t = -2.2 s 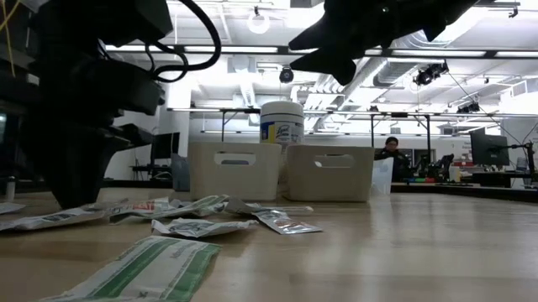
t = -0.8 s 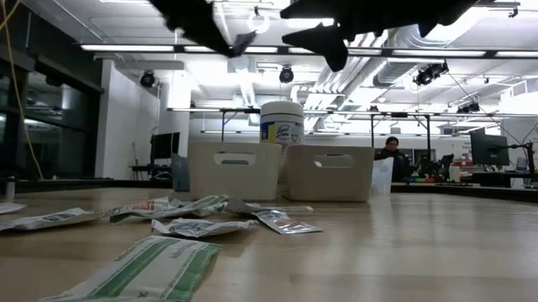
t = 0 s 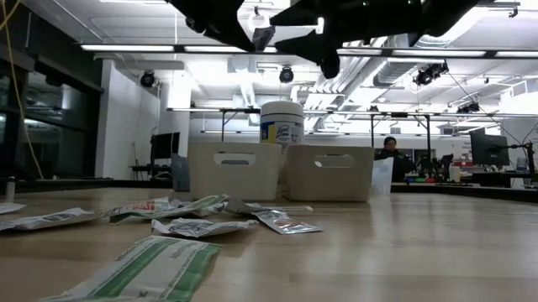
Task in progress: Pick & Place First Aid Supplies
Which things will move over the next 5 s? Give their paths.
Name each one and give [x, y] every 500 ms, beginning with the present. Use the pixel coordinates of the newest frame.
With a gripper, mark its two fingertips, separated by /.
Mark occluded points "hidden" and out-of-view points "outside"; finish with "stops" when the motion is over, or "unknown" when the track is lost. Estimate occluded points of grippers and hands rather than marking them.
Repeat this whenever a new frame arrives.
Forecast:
small white wipe packet: [262, 39] [262, 41] [260, 45] [273, 71] [315, 118] [321, 139] [329, 180] stops
robot's left gripper: [251, 46]/[251, 46] [251, 47]/[251, 47] [248, 51]/[249, 51] [227, 55]/[229, 58] [194, 66]/[190, 66] [194, 63]/[187, 63] [223, 73]/[211, 73] [247, 145]/[227, 155] [260, 172]/[238, 184] [250, 186]/[228, 197] [254, 212]/[231, 222]
robot's right gripper: [271, 24]/[275, 46] [256, 29]/[261, 46] [260, 44]/[260, 45] [269, 66]/[269, 66] [323, 119]/[323, 119] [323, 128]/[324, 130] [323, 122]/[330, 136] [349, 108]/[355, 121] [373, 74]/[378, 89] [377, 69]/[381, 85] [376, 69]/[381, 85]

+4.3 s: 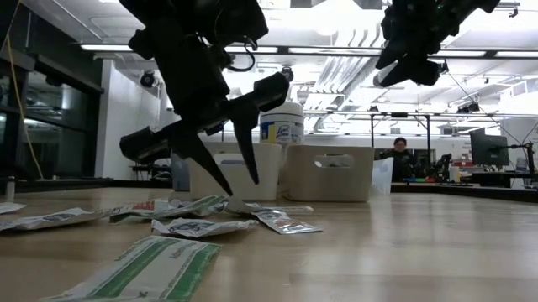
wrapped adhesive bandage strip: [281, 208] [282, 203] [284, 199] [286, 199] [274, 199] [255, 195] [255, 199] [255, 203] [255, 204] [255, 204] [250, 204]
robot's left gripper: [255, 183]/[234, 194] [253, 200]/[231, 210] [243, 233]/[220, 241] [236, 242]/[213, 249] [212, 254]/[210, 254] [224, 214]/[224, 215] [231, 179]/[231, 179] [232, 203]/[210, 211] [245, 198]/[215, 210] [229, 229]/[197, 237] [202, 242]/[181, 244]
robot's right gripper: [377, 70]/[382, 85] [377, 69]/[381, 85] [376, 69]/[381, 85] [377, 69]/[381, 85] [377, 69]/[381, 85] [373, 67]/[378, 83] [364, 62]/[368, 78] [359, 68]/[364, 84] stops

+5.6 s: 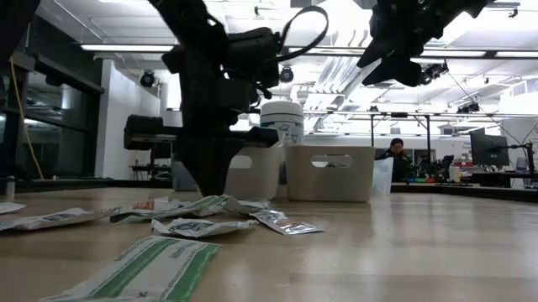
wrapped adhesive bandage strip: [240, 203] [255, 194] [255, 161] [293, 90] [323, 56] [341, 40] [342, 41] [347, 58] [356, 85] [356, 121] hidden
robot's left gripper: [194, 232]/[194, 232] [231, 184]/[231, 184] [241, 143]/[240, 143] [280, 72]/[280, 72] [316, 39]/[316, 39] [336, 21]/[336, 21] [332, 28]/[332, 28] [332, 32]/[330, 33] [288, 41]/[282, 43] [256, 23]/[253, 22] [225, 20]/[224, 17]
robot's right gripper: [358, 68]/[363, 84] [358, 68]/[363, 84] [359, 68]/[363, 83] [360, 73]/[361, 84] [354, 49]/[349, 62] [346, 56]/[343, 60] [344, 58]/[344, 58] [346, 61]/[346, 61] [367, 95]/[367, 95] [366, 135]/[366, 135] [360, 146]/[360, 146]

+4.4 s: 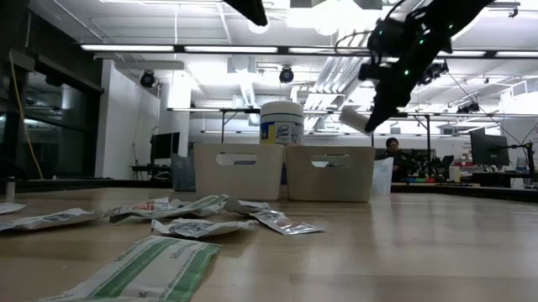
robot's left gripper: [263, 25]/[259, 25] [232, 20]/[231, 19] [203, 23]/[203, 19] [198, 33]/[197, 28] [185, 57]/[181, 52] [158, 84]/[151, 79] [46, 116]/outside outside outside outside [12, 234]/outside
robot's right gripper: [367, 130]/[367, 130] [359, 142]/[359, 142] [368, 159]/[368, 159] [361, 159]/[358, 156] [362, 155]/[357, 146] [355, 118]/[358, 115] [348, 100]/[351, 101] [348, 96]/[351, 97] [350, 98]/[353, 100] [349, 96]/[352, 99] [351, 92]/[354, 96]

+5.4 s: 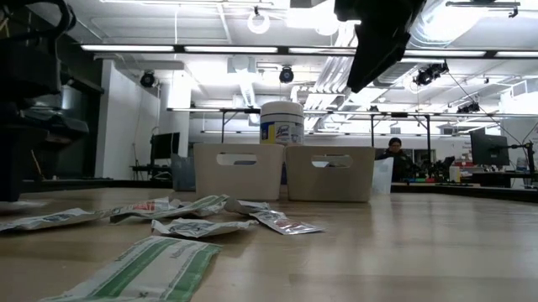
small white printed packet: [17, 206] [29, 204] [171, 73] hidden hidden hidden hidden hidden [260, 17] [255, 52] [275, 65]
robot's left gripper: outside outside [171, 86]/[171, 86] outside outside outside outside outside [252, 18]/[252, 18] [245, 54]/[245, 54] [271, 69]/[271, 69]
robot's right gripper: [352, 88]/[356, 92] [339, 65]/[342, 78] [290, 1]/[297, 27] outside outside outside outside outside outside/[280, 9] [304, 8]/[314, 24] [306, 13]/[317, 28]

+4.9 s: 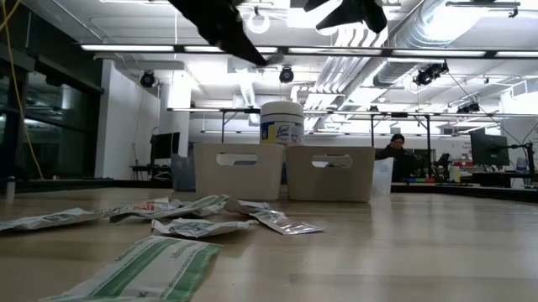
small white printed packet: [270, 60] [294, 82] [295, 82] [297, 81] [314, 99] [329, 120] [324, 130] [327, 152] [336, 174] stops
robot's left gripper: [262, 62]/[262, 62] [287, 86]/[287, 86] [287, 87]/[287, 87] [289, 84]/[289, 84] [284, 88]/[284, 88] [234, 70]/[230, 70] [180, 64]/[172, 56] [148, 69]/[131, 58] [27, 99]/outside outside outside
robot's right gripper: [306, 12]/[317, 28] [323, 39]/[336, 52] [305, 66]/[320, 78] [297, 82]/[308, 91] [314, 98]/[314, 98] [336, 117]/[336, 117] [325, 143]/[325, 143] [322, 141]/[326, 143] [326, 109]/[335, 121] [337, 66]/[342, 82] [339, 63]/[344, 79]

